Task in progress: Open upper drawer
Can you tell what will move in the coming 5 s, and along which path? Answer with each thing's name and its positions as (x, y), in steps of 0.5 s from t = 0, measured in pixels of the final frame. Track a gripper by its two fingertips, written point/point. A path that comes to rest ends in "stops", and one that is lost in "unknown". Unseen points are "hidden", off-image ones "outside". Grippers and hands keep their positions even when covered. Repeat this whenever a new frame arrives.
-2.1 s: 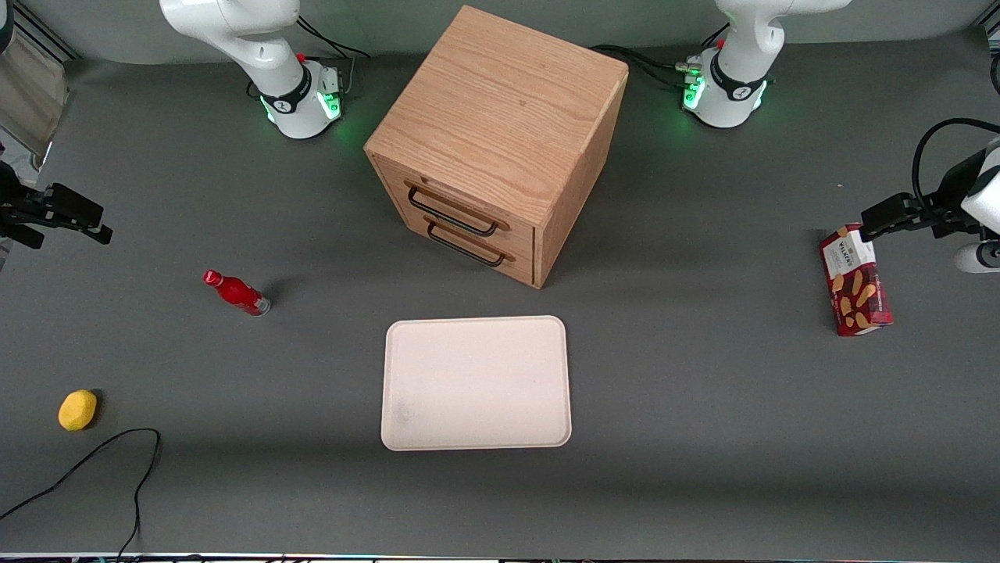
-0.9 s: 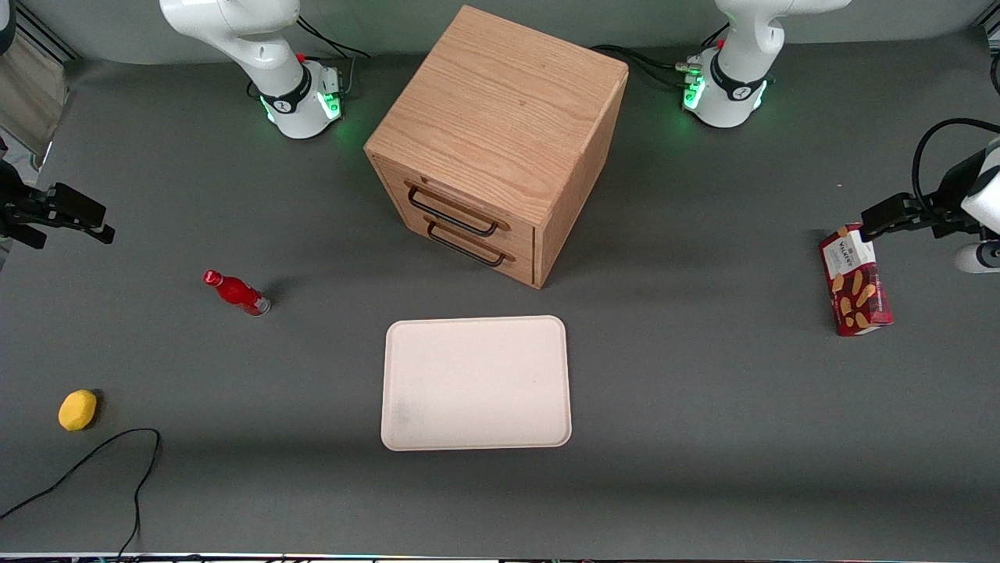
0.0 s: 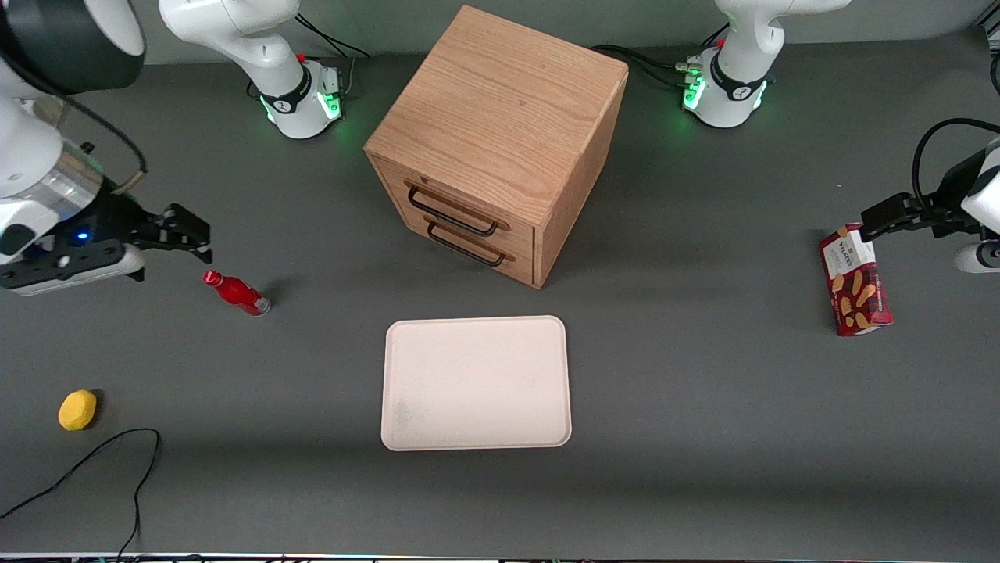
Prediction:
gripper: (147, 275)/(209, 259) (220, 269)/(281, 244) (308, 256)/(361, 220) (358, 251)/(399, 207) (378, 242)/(413, 194) (389, 238)/(421, 189) (398, 229)/(427, 178) (398, 229)/(424, 177) (398, 231)/(425, 180) (398, 235)/(427, 186) (400, 245)/(429, 197)

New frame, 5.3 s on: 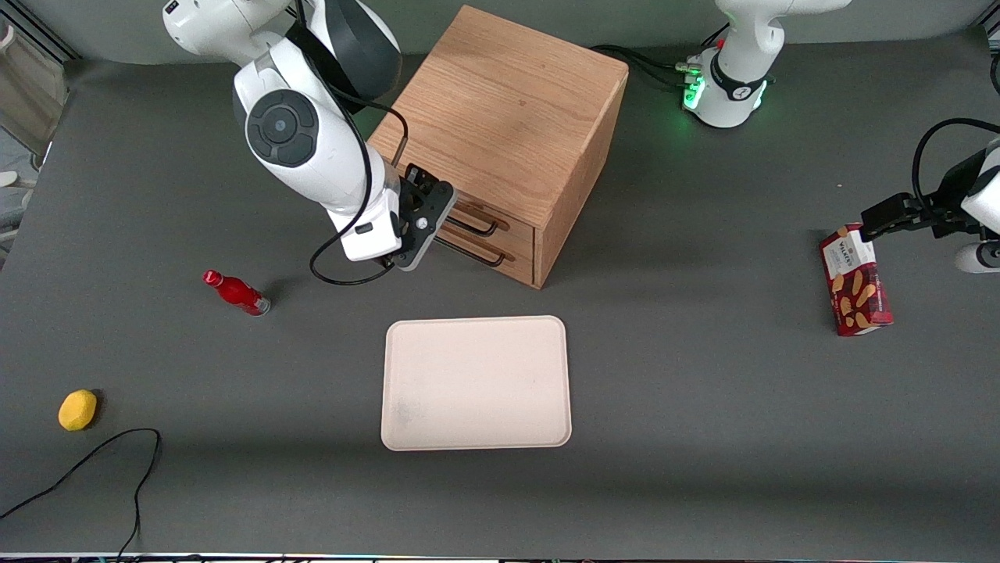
wooden upper drawer with black handle: (486, 156) (486, 156) (486, 156) (486, 156) (486, 156) (486, 156) (486, 158) (484, 161) (480, 165) (476, 173) (472, 180)
gripper: (403, 252)/(432, 205) (409, 253)/(436, 208) (417, 255)/(444, 211) (420, 258)/(446, 215) (422, 259)/(448, 216) (424, 261)/(449, 219) (426, 266)/(451, 224) (425, 270)/(449, 229) (423, 276)/(447, 234) (415, 284)/(440, 242) (409, 289)/(434, 247)

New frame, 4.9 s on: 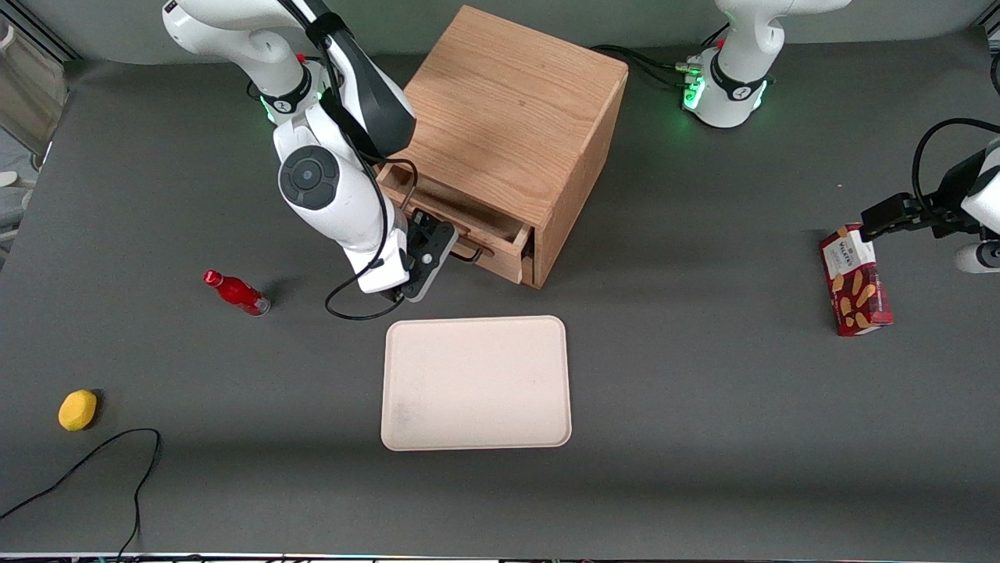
wooden upper drawer with black handle: (473, 178) (469, 186) (462, 196) (456, 207) (451, 215) (447, 224) (444, 230) (440, 236) (435, 243) (431, 250) (428, 257)
gripper: (410, 289)/(436, 247) (405, 296)/(430, 253) (394, 314)/(421, 272) (385, 323)/(413, 280) (377, 333)/(404, 289) (365, 343)/(392, 299) (367, 349)/(395, 305) (363, 359)/(391, 315) (356, 366)/(386, 323) (346, 373)/(377, 330) (343, 377)/(374, 333)

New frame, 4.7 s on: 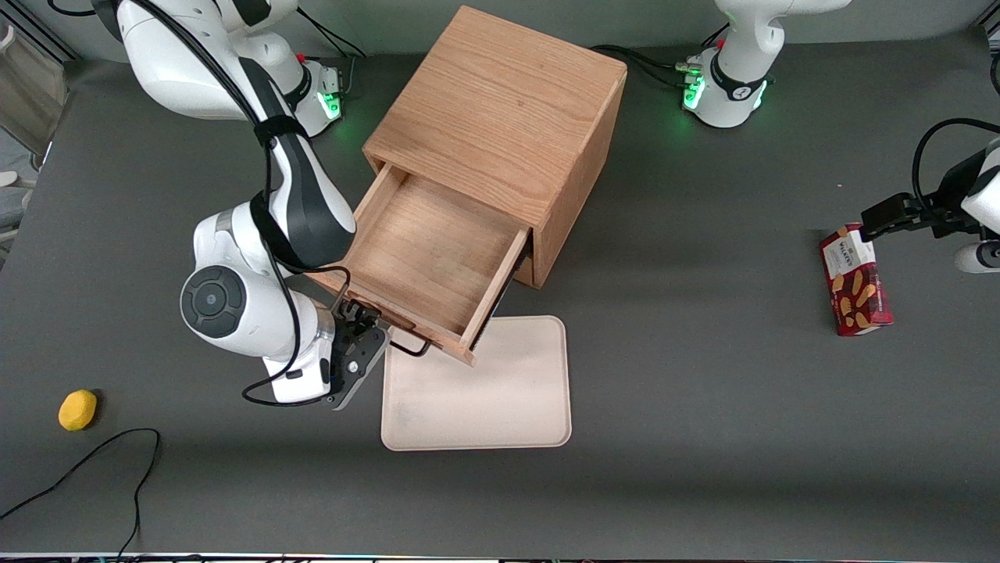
gripper: (344, 375)/(375, 332) (338, 382)/(369, 338) (332, 386)/(364, 343) (331, 385)/(363, 341) (319, 380)/(352, 334) (295, 362)/(330, 312) (251, 334)/(297, 283) (169, 299)/(228, 253) (61, 257)/(127, 222) (12, 229)/(83, 206) (36, 231)/(101, 224)

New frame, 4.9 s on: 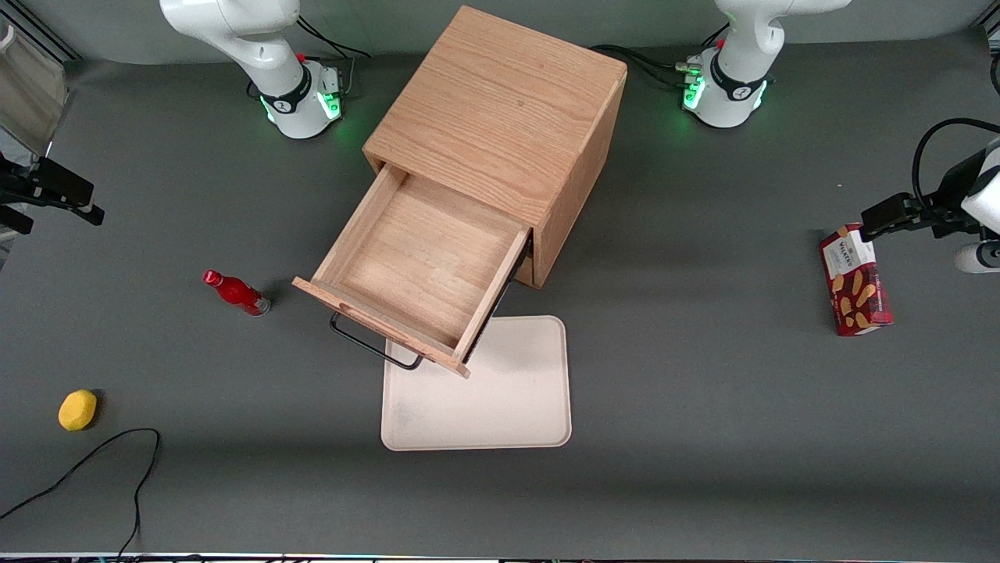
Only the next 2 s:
gripper: (34, 228)/(100, 221) (28, 241)/(91, 237) (33, 249)/(96, 246) stops

